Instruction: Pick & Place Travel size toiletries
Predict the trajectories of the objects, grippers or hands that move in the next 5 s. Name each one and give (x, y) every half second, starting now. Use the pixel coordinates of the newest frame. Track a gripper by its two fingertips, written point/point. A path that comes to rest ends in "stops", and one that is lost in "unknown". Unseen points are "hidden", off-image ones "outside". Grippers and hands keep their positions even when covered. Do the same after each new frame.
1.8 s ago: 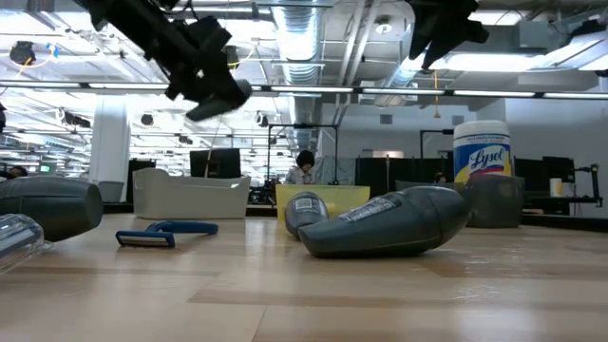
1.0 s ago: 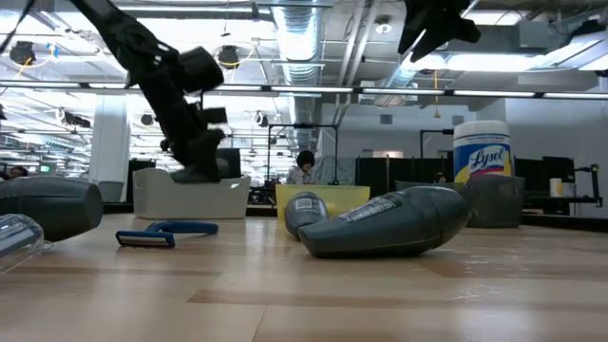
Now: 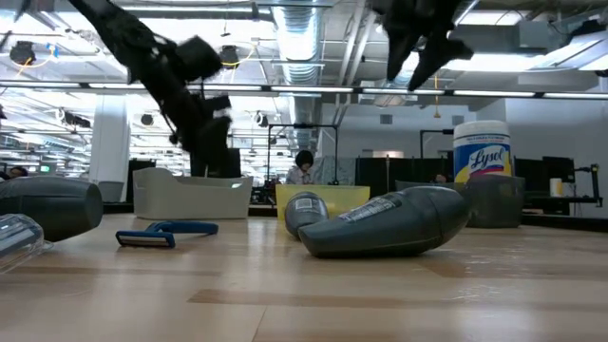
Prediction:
gray travel-size bottle: hidden hidden hidden hidden hidden (310, 23) (303, 7) (296, 1) (257, 55) (166, 205) (161, 207)
robot's left gripper: (218, 170)/(232, 170) (209, 91)/(223, 80) (206, 83)/(220, 71) (206, 83)/(220, 71) (213, 80)/(224, 63) (233, 24)/outside (258, 13)/outside (271, 15)/outside (284, 9)/outside (291, 8)/outside (216, 97)/(206, 78)
robot's right gripper: (390, 81)/(409, 91) (376, 173)/(400, 175) (372, 218)/(395, 217) (370, 227)/(387, 226) (352, 188)/(368, 191) (299, 50)/(311, 64) (290, 5)/(299, 22) (291, 7)/(299, 22) (291, 6)/(295, 14) (313, 41)/(315, 44) (321, 45)/(331, 60)

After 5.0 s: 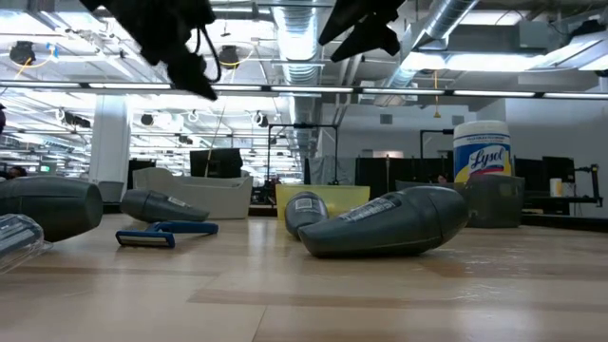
gray travel-size bottle: (161, 207) (161, 207) (155, 207) (147, 207) (128, 206) (120, 207) (112, 207) (111, 207) (109, 207) (127, 182) (188, 130)
robot's left gripper: (216, 97)/(206, 78) (201, 159)/(193, 157) (187, 210)/(179, 221) (177, 218)/(171, 225) (170, 221)/(167, 223) (177, 197)/(177, 197) (151, 160)/(144, 149) (125, 219)/(114, 221) (118, 224)/(114, 226) (134, 205)/(134, 201) (208, 134)/(214, 129)
robot's right gripper: (321, 45)/(331, 60) (319, 45)/(334, 64) (320, 45)/(335, 65) (322, 47)/(337, 67) (322, 47)/(337, 67) (322, 47)/(337, 67) (323, 49)/(338, 68) stops

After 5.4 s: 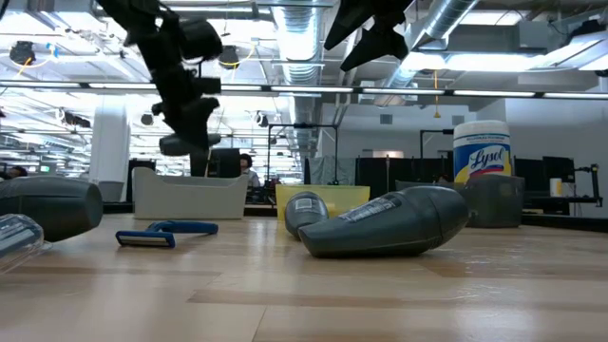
gray travel-size bottle: (188, 143) (192, 166) (192, 184) hidden hidden hidden hidden hidden hidden hidden hidden
gray travel-size bottle: (40, 209) (40, 209) (40, 209) (40, 209) (40, 209) (40, 209) (40, 209) (45, 209) (105, 168) (200, 133) (185, 138)
robot's left gripper: (196, 147)/(206, 149) (197, 177)/(206, 182) (204, 172)/(216, 178) (208, 97)/(213, 84) (138, 69)/(104, 28) (80, 127)/(29, 89) (67, 191)/(10, 174) (56, 236)/(13, 241) (130, 187)/(120, 185) (209, 144)/(215, 143) (181, 142)/(197, 142)

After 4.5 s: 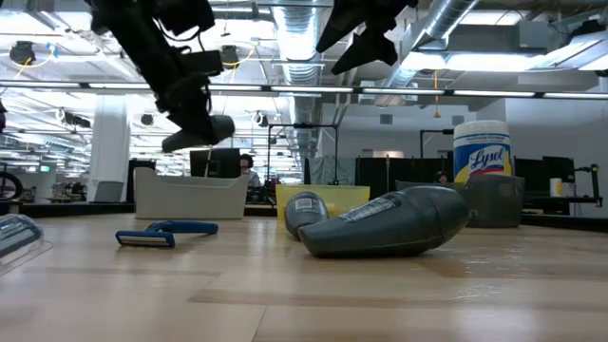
gray travel-size bottle: (200, 133) (185, 138) (169, 143) (165, 159) (165, 170) hidden hidden hidden hidden hidden hidden
robot's left gripper: (209, 144)/(215, 143) (181, 142)/(197, 142) (163, 149)/(182, 148) (161, 167)/(181, 169) (159, 175)/(180, 178) (158, 178)/(186, 181) (199, 138)/(222, 128) (251, 121)/(255, 105) (298, 149)/(276, 144) (325, 163)/(292, 166) (320, 213)/(291, 222)
robot's right gripper: (318, 52)/(332, 73) (318, 58)/(333, 77) (318, 58)/(333, 77) (319, 57)/(332, 76) (319, 59)/(332, 76) (320, 61)/(333, 78) (321, 62)/(334, 80) (312, 39)/(324, 63) outside outside outside

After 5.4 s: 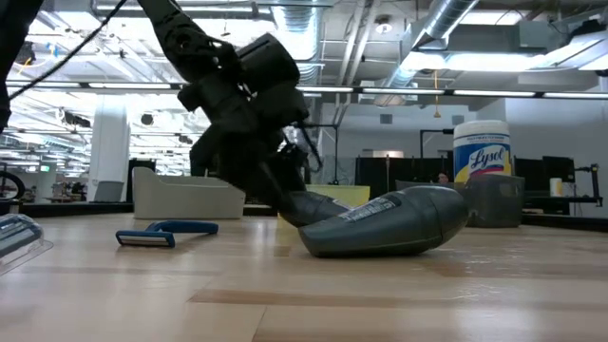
gray travel-size bottle: (318, 213) (318, 213) (321, 213) (321, 213) (285, 184) (248, 154) (217, 136) (207, 160) (198, 179) (195, 186) (195, 186)
robot's left gripper: (310, 209)/(287, 209) (333, 189)/(315, 190) (337, 205)/(320, 205) (339, 211)/(328, 210) (334, 211)/(328, 208) (290, 145)/(294, 142) (206, 136)/(218, 137) (189, 167)/(205, 168) (201, 178)/(222, 175) (216, 152)/(240, 136) (202, 16)/outside
robot's right gripper: outside outside outside outside outside outside outside outside outside outside/(317, 3) (325, 18)/(323, 58)

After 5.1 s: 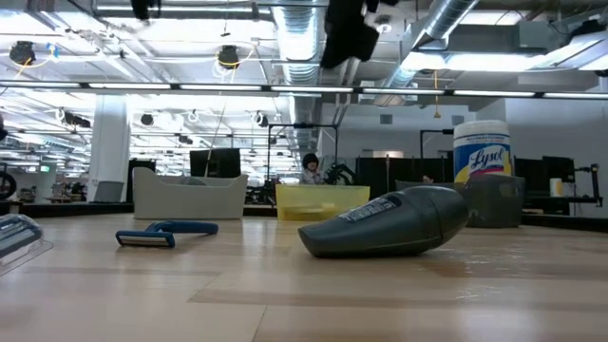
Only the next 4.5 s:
gray travel-size bottle: (389, 224) (389, 224) (389, 224) (464, 226) (466, 223) (472, 223) (477, 223) (384, 176) (250, 117) (227, 136)
robot's right gripper: (327, 25)/(323, 66) (387, 129)/(366, 152) (389, 187)/(364, 198) (435, 272)/(397, 260) (417, 241)/(388, 239) (470, 246)/(435, 240) (492, 276)/(465, 265) (352, 188)/(351, 190) (225, 108)/(239, 118) (210, 131)/(224, 138)

